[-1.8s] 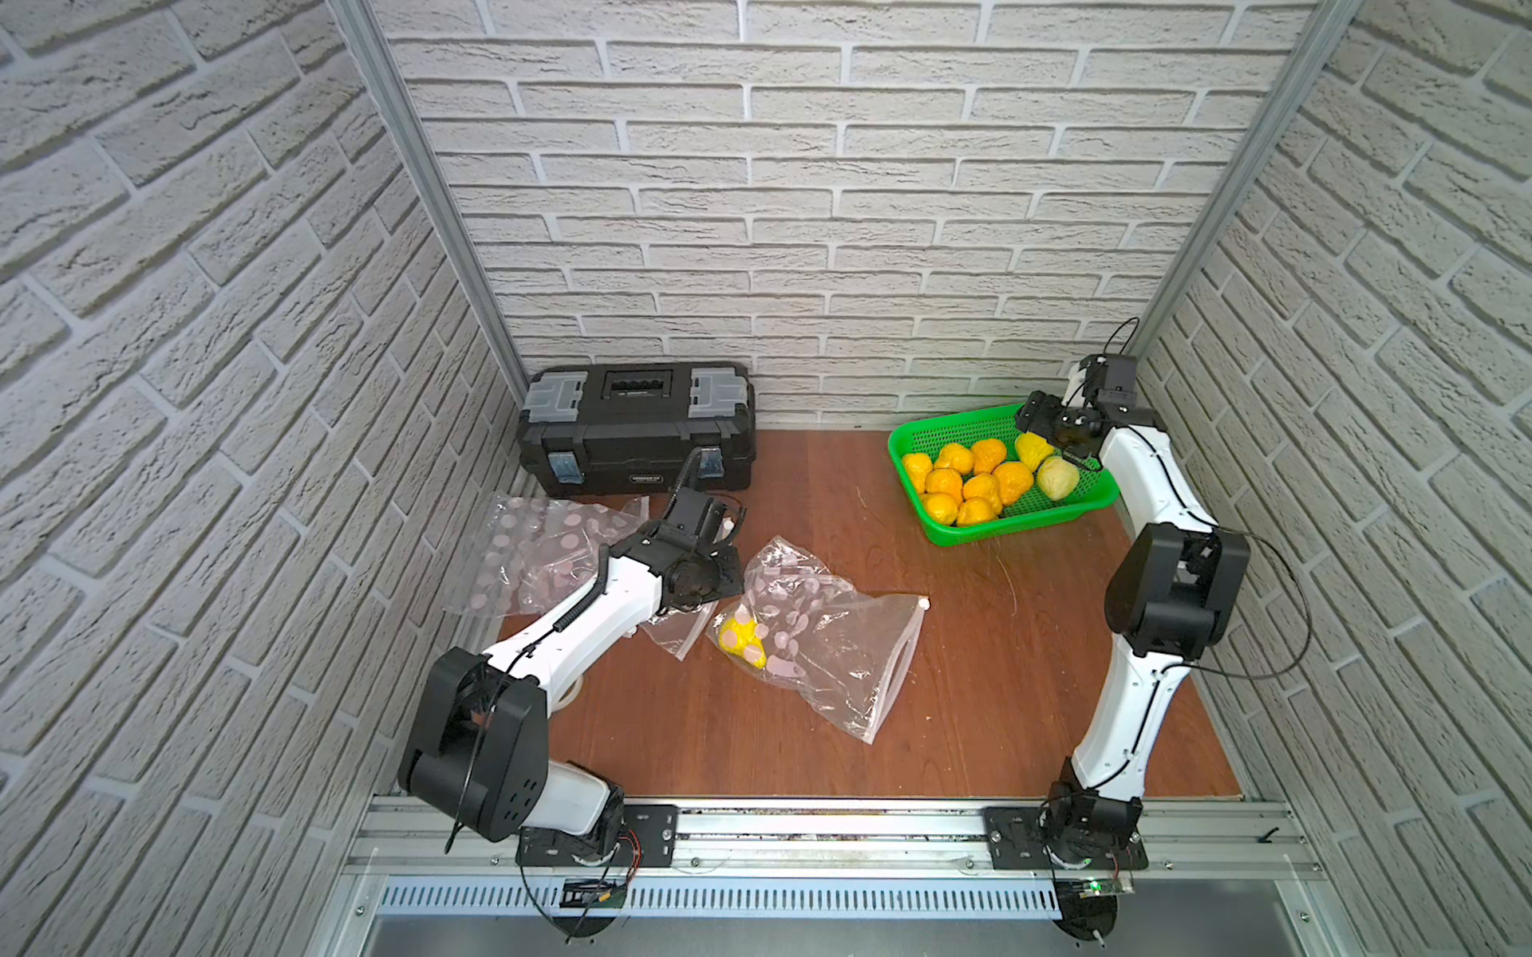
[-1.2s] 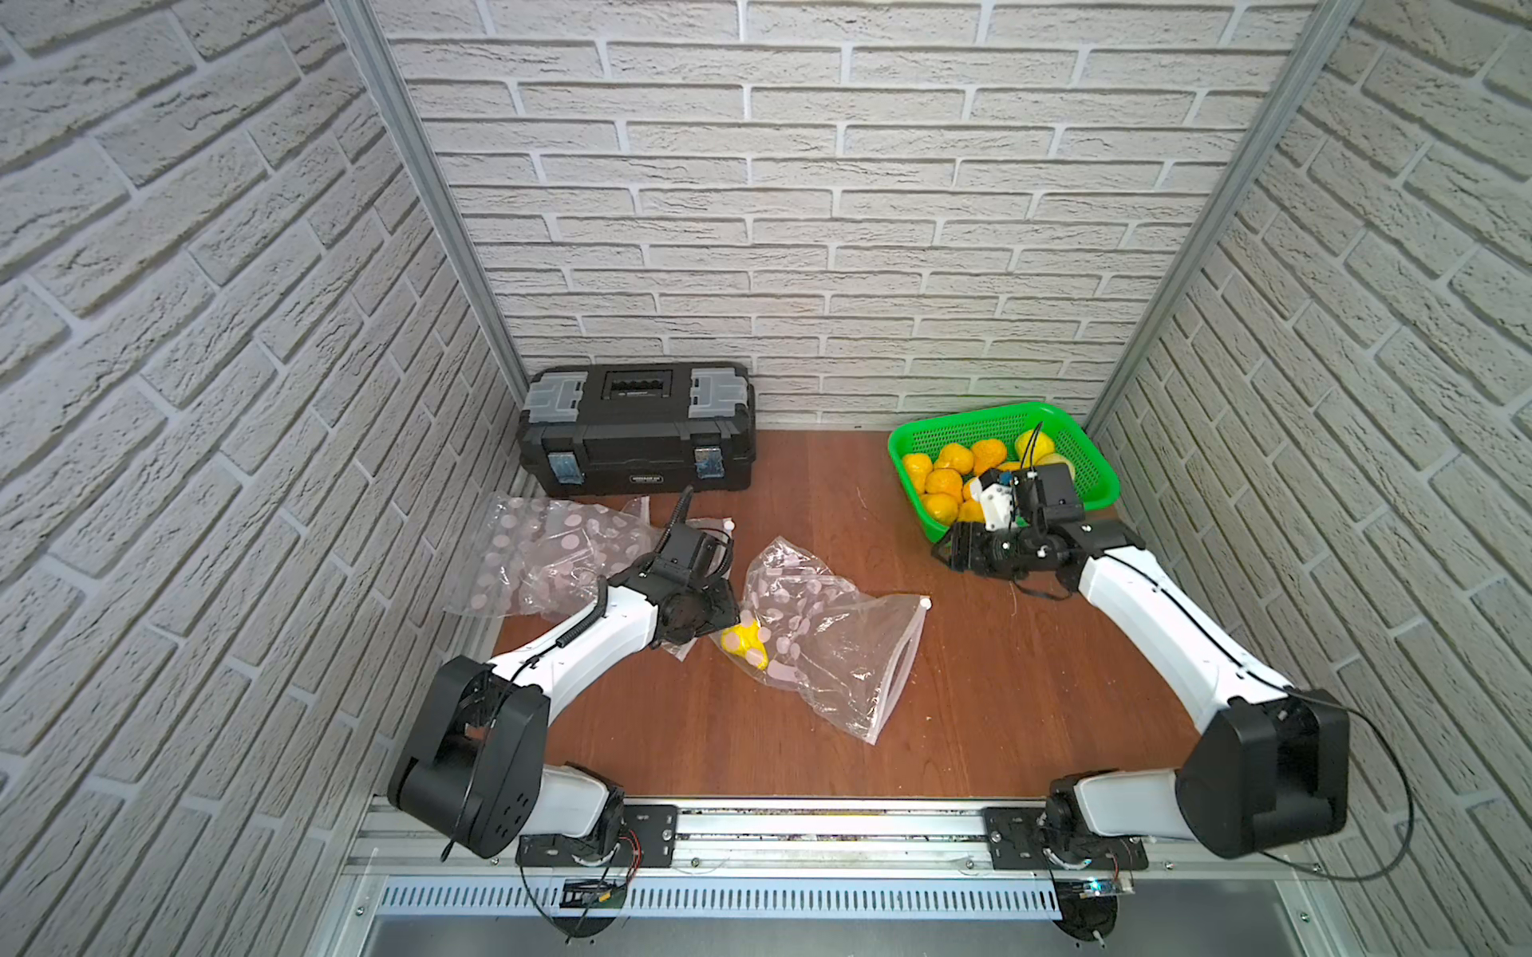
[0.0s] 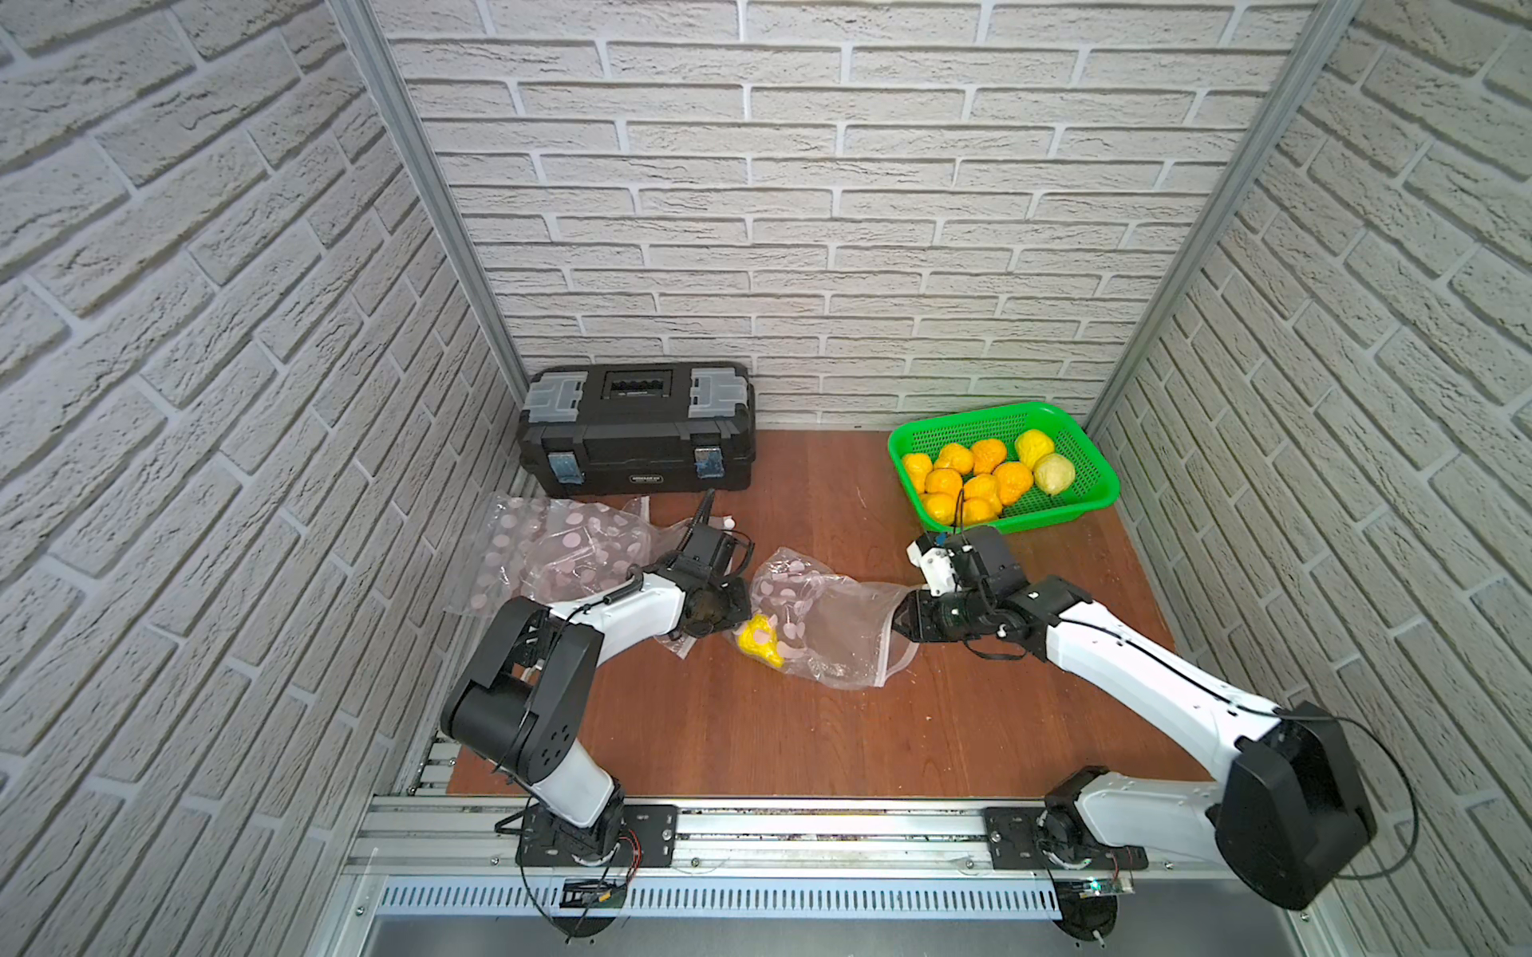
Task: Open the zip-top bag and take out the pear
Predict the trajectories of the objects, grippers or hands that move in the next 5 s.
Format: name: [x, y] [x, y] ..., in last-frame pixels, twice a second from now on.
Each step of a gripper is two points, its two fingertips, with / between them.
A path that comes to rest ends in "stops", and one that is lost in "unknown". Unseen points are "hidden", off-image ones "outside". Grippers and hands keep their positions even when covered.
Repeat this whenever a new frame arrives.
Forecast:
yellow pear: [759, 639] [766, 634] [766, 636] [764, 635] [767, 620] [772, 615] [776, 611] [779, 588] [785, 573] [802, 578] [802, 583]
clear dotted zip-top bag: [828, 620] [818, 620] [807, 617] [801, 605] [803, 597] [807, 596] [810, 592] [814, 578] [813, 568] [801, 571] [793, 590]
robot's left gripper: [740, 614]/[740, 614] [754, 606]/[754, 606] [768, 603]/[768, 603] [764, 599]/[764, 599] [738, 584]/[765, 580] [729, 598]/[763, 588] [763, 589]/[763, 589] [772, 562]/[772, 562] [780, 529]/[780, 529] [744, 518]/[744, 518] [722, 566]/[722, 566]
robot's right gripper: [889, 623]/[902, 623] [837, 647]/[848, 648] [789, 642]/[794, 642] [771, 615]/[774, 615] [787, 619]/[792, 618] [813, 634]/[826, 635] [817, 606]/[826, 606] [815, 583]/[818, 583] [820, 607]/[826, 608] stops

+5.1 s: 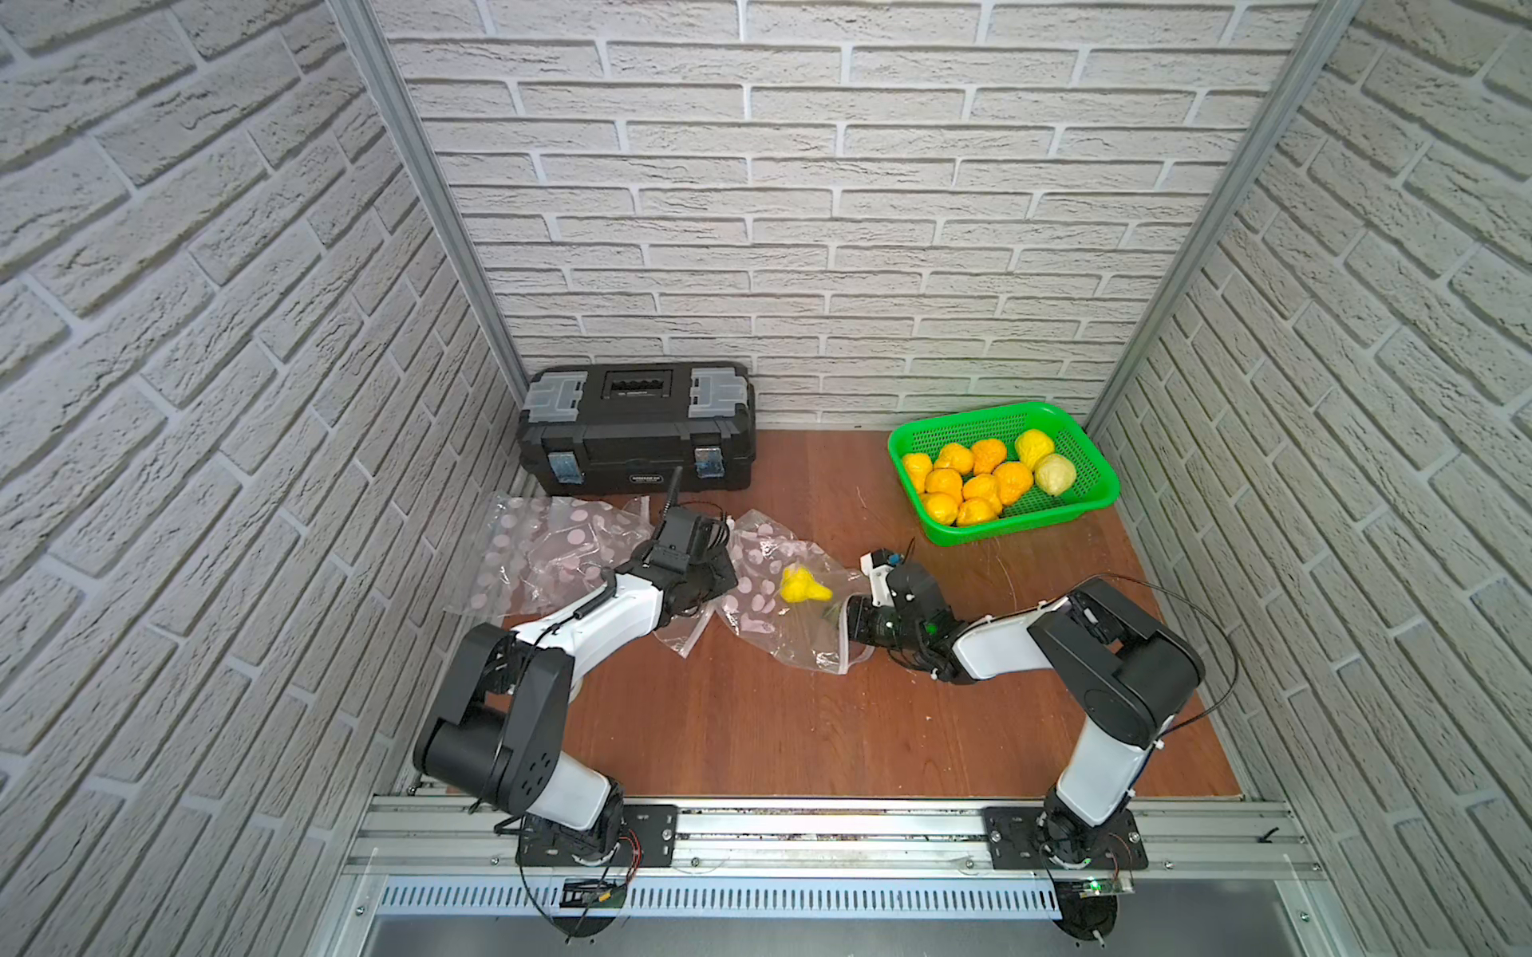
yellow pear: [802, 584] [816, 577] [812, 568] [816, 574] [863, 581] [930, 545] [957, 471] [965, 480] stops
robot's left gripper: [723, 575]/[723, 575] [735, 578]/[735, 578] [742, 577]/[742, 577] [744, 574]/[744, 574] [726, 556]/[726, 556] [717, 553]/[718, 553] [722, 533]/[749, 523] [677, 533]/[730, 517] [590, 594]/[649, 575] [547, 614]/[609, 601] [567, 576]/[625, 569]
robot's right gripper: [826, 613]/[836, 617] [812, 601]/[833, 596] [798, 587]/[830, 568] [804, 589]/[817, 581] [848, 633]/[867, 624] [920, 549]/[942, 547] [948, 473]/[969, 478] [947, 472]/[980, 480] [990, 501]/[1047, 513] [1001, 595]/[1059, 604] [988, 551]/[1043, 556]

